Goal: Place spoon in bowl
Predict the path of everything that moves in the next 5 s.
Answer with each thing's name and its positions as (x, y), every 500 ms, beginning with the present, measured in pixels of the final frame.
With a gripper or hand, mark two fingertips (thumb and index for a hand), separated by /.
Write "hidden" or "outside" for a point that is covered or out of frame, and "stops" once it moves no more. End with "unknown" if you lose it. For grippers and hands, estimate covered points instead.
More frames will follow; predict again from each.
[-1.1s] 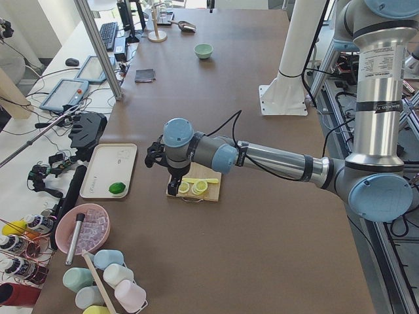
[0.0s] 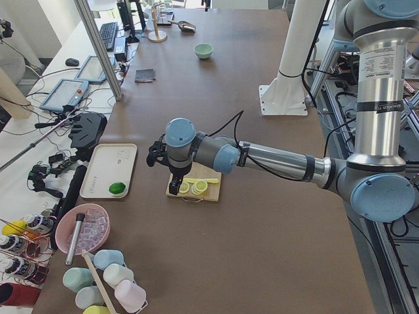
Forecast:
green bowl: (204, 51) (204, 51) (204, 51) (203, 52) (203, 52) (202, 53) (204, 64) (206, 77) (212, 87) (213, 90) (214, 92)
white spoon: hidden hidden (198, 156) (198, 156) (198, 156) (198, 156) (198, 156) (198, 156) (197, 155) (201, 134) (206, 108)
left gripper: (173, 194)/(175, 192) (172, 190)/(174, 187) (172, 176)/(174, 174) (173, 167)/(175, 165) (175, 163)/(177, 161) (177, 159)/(179, 156) (182, 160)/(183, 157) (187, 163)/(188, 159) (189, 158)/(190, 156) (194, 136)/(195, 134) (200, 111)/(201, 109)
right gripper: (206, 12)/(208, 12) (204, 16)/(206, 16) (201, 27)/(203, 26) (200, 36)/(202, 35) (201, 42)/(202, 40) (202, 48)/(202, 46) (204, 60)/(205, 58) (207, 73)/(208, 71) (214, 83)/(214, 81) (212, 76)/(213, 74) (208, 66)/(210, 64)
hand on the left: outside outside outside outside outside outside outside (38, 64)/(36, 70) (70, 54)/(68, 63) (75, 54)/(75, 62) (75, 56)/(77, 62)

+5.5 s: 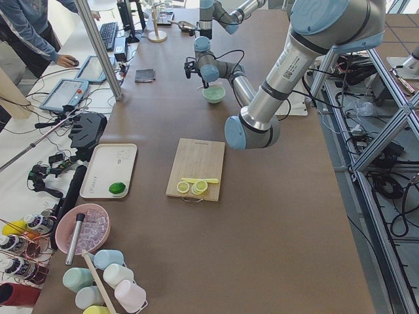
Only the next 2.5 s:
white spoon: (211, 85) (210, 89) (209, 93) stops
left gripper: (206, 88)/(206, 86) (192, 113)/(194, 113) (179, 138)/(182, 139) (171, 165)/(176, 168) (174, 185)/(178, 186) (177, 204)/(181, 204)
right gripper: (205, 56)/(207, 55) (202, 45)/(203, 44) (198, 33)/(200, 33) (198, 22)/(200, 22) (200, 17)/(202, 17) (203, 13)/(205, 13)
hand on the right: (96, 18)/(100, 19) (101, 22)/(106, 22) (106, 26)/(113, 26) (106, 28)/(113, 27) (105, 30)/(111, 29) (103, 32)/(108, 31)

